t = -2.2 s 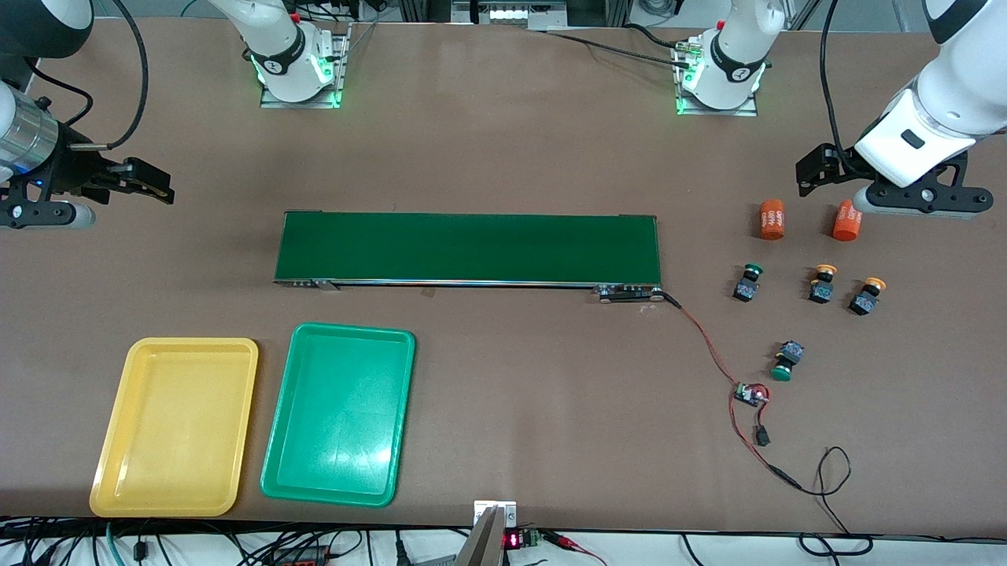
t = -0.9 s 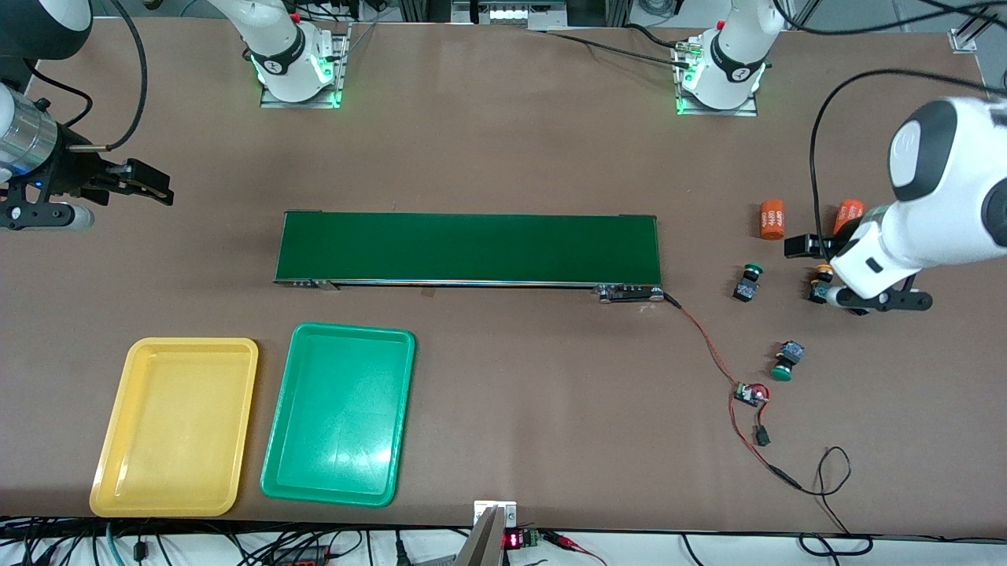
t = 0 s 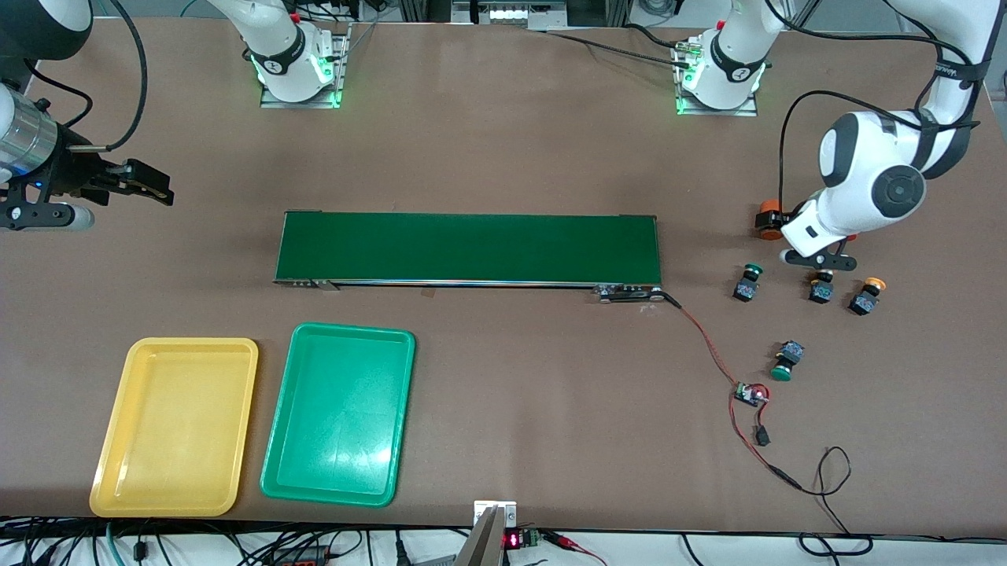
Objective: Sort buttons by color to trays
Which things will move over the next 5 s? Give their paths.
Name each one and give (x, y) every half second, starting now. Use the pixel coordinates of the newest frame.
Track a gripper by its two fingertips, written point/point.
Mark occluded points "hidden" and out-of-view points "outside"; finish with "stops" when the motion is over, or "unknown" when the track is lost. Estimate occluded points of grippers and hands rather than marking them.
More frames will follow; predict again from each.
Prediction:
orange cylinder: (771, 219) (771, 219) (771, 219) (786, 236) (730, 245) (645, 241) (619, 248) (611, 250) (601, 249) (592, 248) (583, 248)
robot's left gripper: (762, 227)/(804, 231) (751, 220)/(790, 226) (756, 225)/(776, 228) (774, 237)/(797, 241) (745, 239)/(769, 251) (626, 221)/(636, 242) (613, 240)/(615, 261) (614, 232)/(618, 272) (652, 225)/(682, 260) (711, 260)/(760, 276) (732, 285)/(775, 297)

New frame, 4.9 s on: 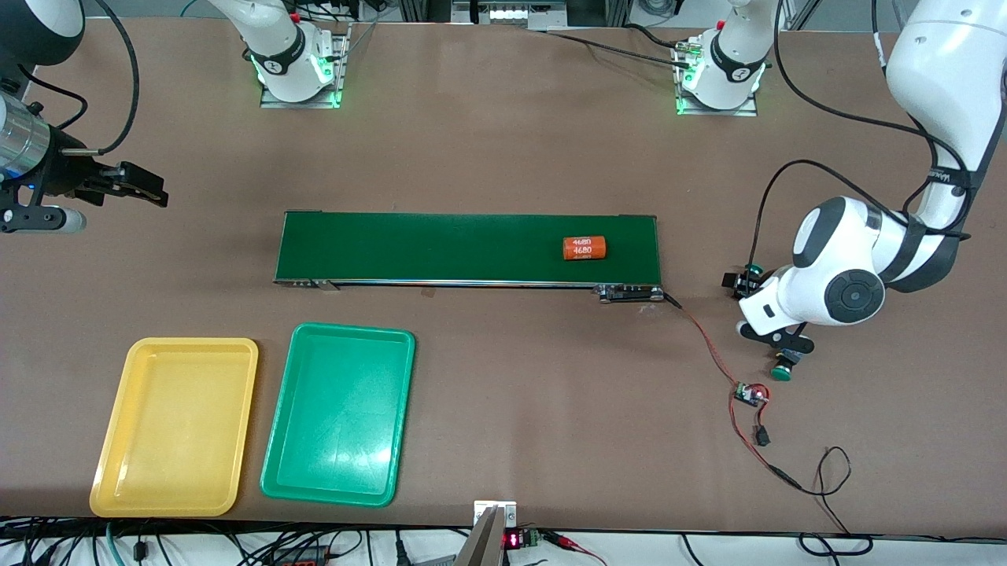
orange cylinder: (584, 248) (574, 247) (566, 247) (556, 247) (547, 247) (538, 247) (529, 247) (519, 247) (509, 247) (499, 247) (491, 247)
green push button: (747, 283) (747, 283) (747, 283) (737, 277) (697, 264) (636, 252) (622, 248) (614, 248) (603, 248) (593, 248) (584, 248)
robot's left gripper: (732, 283)/(775, 293) (720, 290)/(759, 304) (724, 287)/(753, 298) (731, 287)/(749, 294) (669, 268)/(689, 273) (617, 254)/(636, 257) (614, 260)/(650, 263) (671, 278)/(720, 278) (772, 321)/(821, 340) (779, 349)/(820, 372) (769, 344)/(805, 366)

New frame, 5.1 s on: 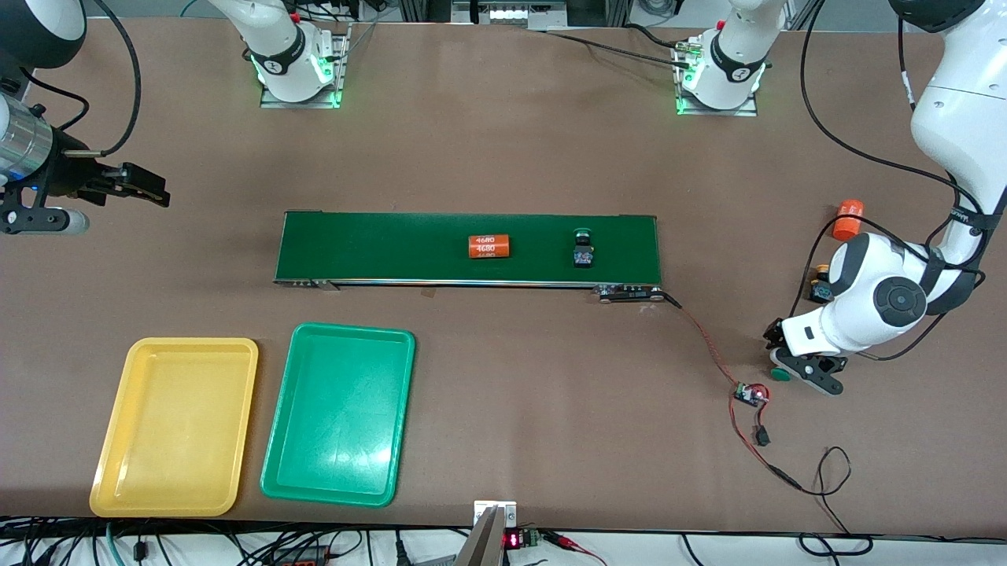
orange cylinder: (489, 247) (478, 246) (469, 245) (460, 245) (452, 245) (443, 245) (433, 245) (424, 245) (416, 245) (406, 245) (395, 245)
green push button: (582, 248) (573, 248) (563, 248) (555, 247) (547, 247) (537, 247) (528, 247) (519, 247) (510, 247) (500, 247) (490, 247)
green push button: (787, 360) (787, 360) hidden hidden hidden (613, 251) (603, 250) (594, 250) (586, 250) (575, 250) (564, 250)
robot's left gripper: (770, 345)/(801, 364) (776, 350)/(793, 360) (713, 297)/(731, 306) (641, 253)/(660, 256) (611, 241)/(631, 244) (620, 249)/(664, 253) (690, 276)/(738, 284) (782, 295)/(829, 313) (825, 293)/(870, 312) (842, 252)/(882, 269) (841, 219)/(878, 237)
robot's right gripper: (106, 200)/(165, 201) (107, 200)/(165, 201) (109, 200)/(167, 201) (110, 200)/(168, 201) (110, 200)/(168, 201) (110, 200)/(168, 201) (107, 200)/(166, 201) (106, 196)/(163, 196) (128, 181)/(182, 181) (157, 176)/(211, 175) (244, 189)/(297, 189)

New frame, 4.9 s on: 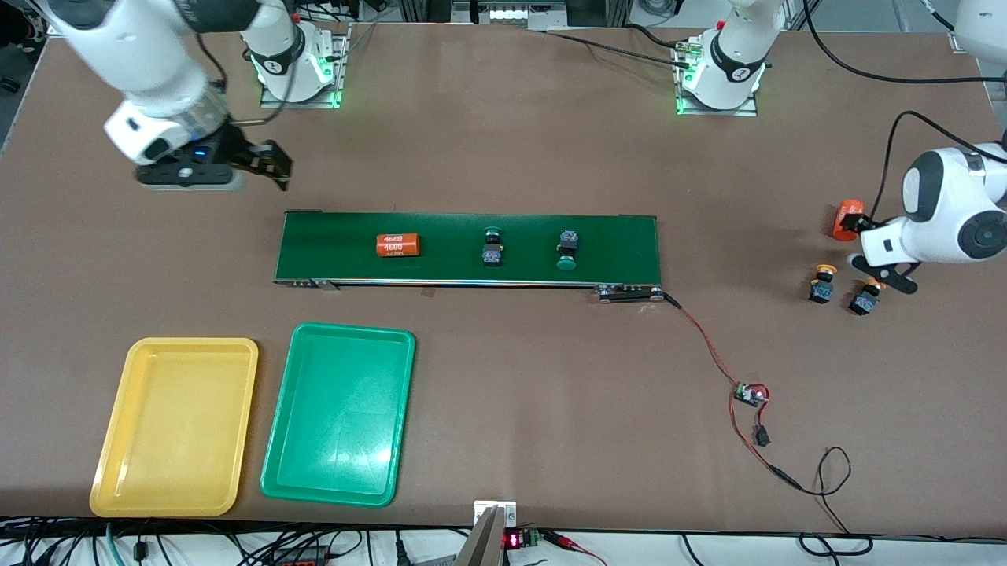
orange cylinder: (398, 245) (388, 245) (378, 245) (367, 245) (358, 244) (349, 244) (340, 244) (331, 244) (323, 244) (313, 244) (303, 244)
orange cylinder: (848, 220) (848, 220) (848, 220) (844, 232) (812, 262) (751, 266) (680, 258) (640, 244) (615, 245) (592, 244) (579, 237)
green push button: (493, 247) (482, 247) (472, 247) (462, 247) (453, 246) (443, 245) (435, 245) (425, 245) (416, 245) (406, 245) (398, 245)
green push button: (566, 250) (557, 250) (546, 250) (536, 250) (527, 250) (517, 250) (508, 250) (499, 248) (491, 248) (482, 248) (472, 248)
robot's left gripper: (847, 231)/(886, 250) (828, 213)/(863, 232) (829, 210)/(859, 229) (841, 233)/(860, 245) (811, 259)/(829, 277) (762, 256)/(775, 277) (680, 247)/(689, 270) (634, 237)/(640, 260) (608, 236)/(612, 258) (605, 227)/(611, 262) (639, 219)/(651, 262)
robot's right gripper: (217, 186)/(271, 186) (275, 207)/(324, 206) (310, 209)/(357, 207) (343, 208)/(389, 210) (357, 212)/(402, 214) (367, 222)/(411, 224) (368, 226)/(411, 227) (370, 230)/(414, 231) (373, 238)/(416, 238) (376, 242)/(418, 242) (372, 251)/(413, 251)

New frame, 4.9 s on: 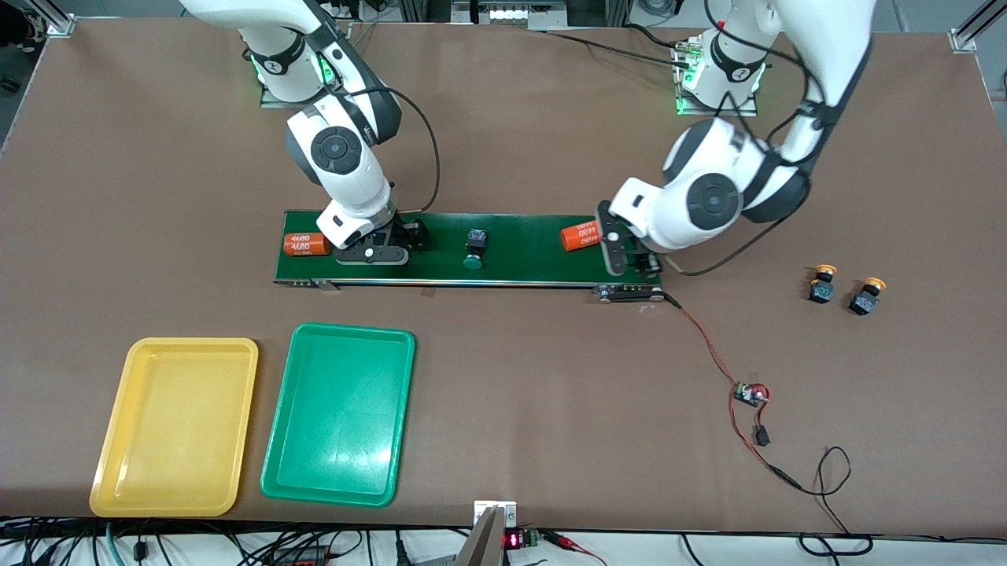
orange cylinder: (305, 244) (297, 244) (286, 247) hidden hidden hidden hidden hidden hidden hidden (239, 292)
orange cylinder: (581, 236) (575, 240) (570, 248) (560, 247) (551, 245) (543, 245) (533, 245) (525, 245) (516, 245) (506, 245) (497, 245)
green push button: (400, 245) (391, 245) (379, 250) (331, 286) (293, 326) (319, 371) (327, 385) stops
green push button: (474, 248) (465, 248) (456, 248) (447, 248) (438, 248) (430, 248) (421, 248) (412, 248) (403, 248) (394, 248) (385, 247)
yellow push button: (821, 283) (821, 283) (821, 283) (821, 283) (821, 283) (821, 283) (821, 283) (798, 277) (726, 263) (644, 254) (601, 249)
robot's left gripper: (622, 220)/(632, 263) (700, 225)/(726, 266) (785, 247)/(827, 269) (805, 277)/(849, 289) (802, 288)/(844, 297) (798, 284)/(839, 297) (806, 284)/(831, 292) (788, 282)/(806, 288) (709, 267)/(728, 271) (622, 261)/(640, 263) (586, 256)/(604, 257)
robot's right gripper: (373, 248)/(415, 248) (374, 257)/(405, 258) (371, 260)/(389, 262) (317, 286)/(338, 288) (283, 339)/(304, 340) (315, 391)/(335, 392) (312, 396)/(334, 396) (304, 395)/(347, 394) (283, 370)/(330, 370) (310, 289)/(357, 288) (339, 246)/(384, 247)

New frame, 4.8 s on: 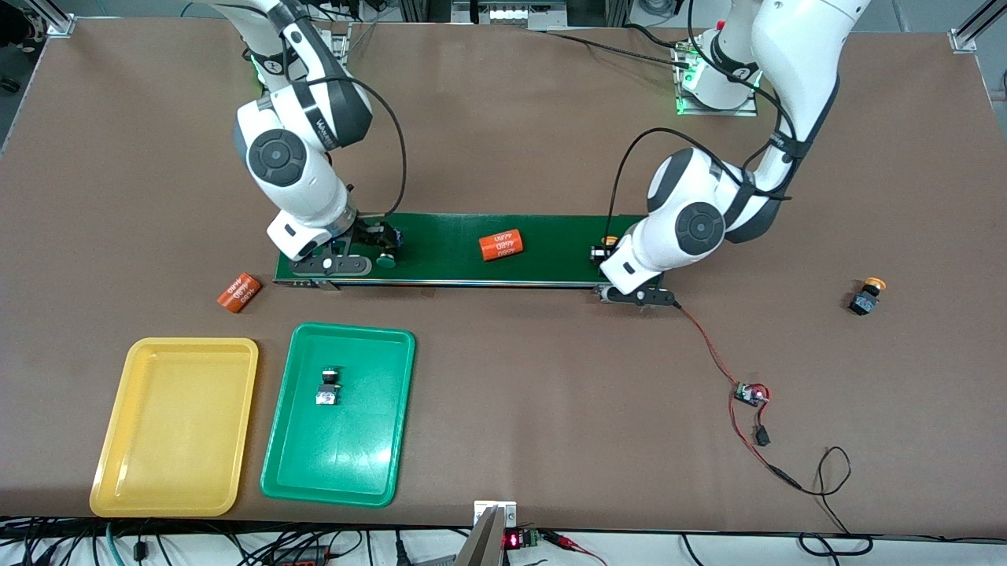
orange cylinder: (500, 245) (493, 245) (484, 245) (474, 244) (465, 244) (456, 244) (446, 244) (437, 244) (427, 244) (418, 244) (408, 244)
green push button: (389, 247) (379, 247) (372, 247) (365, 248) (358, 259) (347, 300) (348, 339) (362, 370) stops
yellow push button: (609, 253) (589, 244) (579, 244) (569, 245) (559, 245) (550, 245) (541, 245) (531, 245) (523, 245) (514, 245) (504, 245)
yellow push button: (867, 296) (867, 296) (867, 296) (867, 296) (867, 296) (867, 296) (867, 296) (867, 296) (867, 296) (863, 294) (838, 287)
robot's left gripper: (598, 261)/(616, 263) (575, 249)/(594, 250) (585, 257)/(625, 258) (665, 266)/(709, 266) (782, 278)/(829, 289) (848, 293)/(896, 311) (866, 292)/(910, 314) (852, 290)/(891, 314) (841, 287)/(878, 310) (848, 297)/(865, 307) (832, 297)/(848, 308)
robot's right gripper: (337, 251)/(382, 251) (339, 247)/(383, 248) (343, 248)/(385, 250) (349, 254)/(384, 255) (353, 260)/(367, 261) (337, 304)/(353, 304) (340, 356)/(355, 356) (350, 382)/(365, 382) (344, 383)/(374, 382) (333, 385)/(376, 383) (309, 344)/(356, 344)

